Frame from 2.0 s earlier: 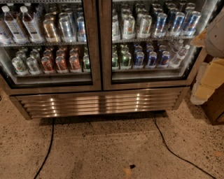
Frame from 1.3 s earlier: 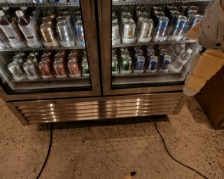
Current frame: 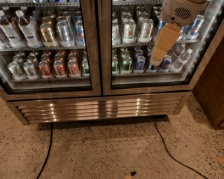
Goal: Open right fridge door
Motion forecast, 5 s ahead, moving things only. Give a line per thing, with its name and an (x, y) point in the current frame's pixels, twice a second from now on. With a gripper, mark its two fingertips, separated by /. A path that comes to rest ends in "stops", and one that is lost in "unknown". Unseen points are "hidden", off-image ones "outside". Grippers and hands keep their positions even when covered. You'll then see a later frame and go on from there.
gripper: (155, 63)/(153, 62) (150, 60)/(148, 59) (133, 50)/(132, 49) (132, 50)/(132, 49) (130, 49)/(129, 48) (129, 47)/(128, 46) (127, 46)/(126, 45) (124, 43)/(123, 42) (123, 43)/(123, 42) (117, 50)/(116, 49) (114, 52)/(114, 51)

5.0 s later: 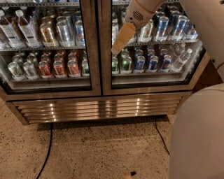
gripper: (114, 52)/(114, 51) (114, 42)/(114, 42) (114, 38)/(115, 39) (111, 39)/(112, 39) (110, 39)/(111, 40) (109, 32)/(111, 32) (107, 33)/(108, 33) (105, 31)/(106, 32) (104, 29)/(106, 31) (107, 15)/(108, 17) (105, 14)/(106, 16)

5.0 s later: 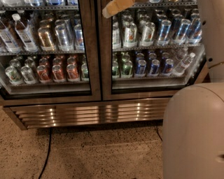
gripper: (105, 14)/(106, 16) (101, 10)/(103, 12) (99, 10)/(101, 12) (97, 12)/(99, 15) (94, 19)/(96, 21) (93, 15)/(95, 18) (92, 13)/(95, 16) (91, 14)/(93, 17) (93, 13)/(95, 16) (96, 12)/(97, 14) (97, 12)/(98, 14)

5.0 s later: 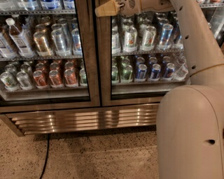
steel-framed glass fridge door: (158, 50) (144, 47) stops
gripper: (97, 12)/(98, 14) (93, 13)/(95, 15) (93, 13)/(95, 15) (92, 13)/(94, 15) (90, 14)/(92, 16) (92, 14)/(94, 16) (92, 14)/(94, 17) (82, 15)/(84, 18) (80, 19)/(82, 22) (71, 16)/(74, 20) (67, 16)/(70, 19)

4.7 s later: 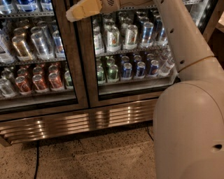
steel-framed glass fridge door: (144, 47) (144, 47) (144, 47) (144, 47) (144, 47) (144, 47) (144, 47) (144, 47) (144, 47) (146, 48) (152, 50)
gripper: (68, 15)/(71, 19) (67, 16)/(70, 20) (66, 16)/(69, 20) (66, 16)/(69, 19) (67, 14)/(70, 17) (70, 12)/(73, 15) (73, 10)/(76, 13) (75, 10)/(77, 12) (75, 9)/(77, 12) (75, 11)/(77, 14) (75, 12)/(77, 15)

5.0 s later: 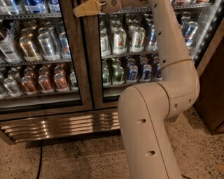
steel-framed glass fridge door: (152, 50) (152, 50) (152, 50) (149, 48) (148, 48) (147, 47) (146, 47) (141, 45) (136, 44) (133, 43) (133, 43)

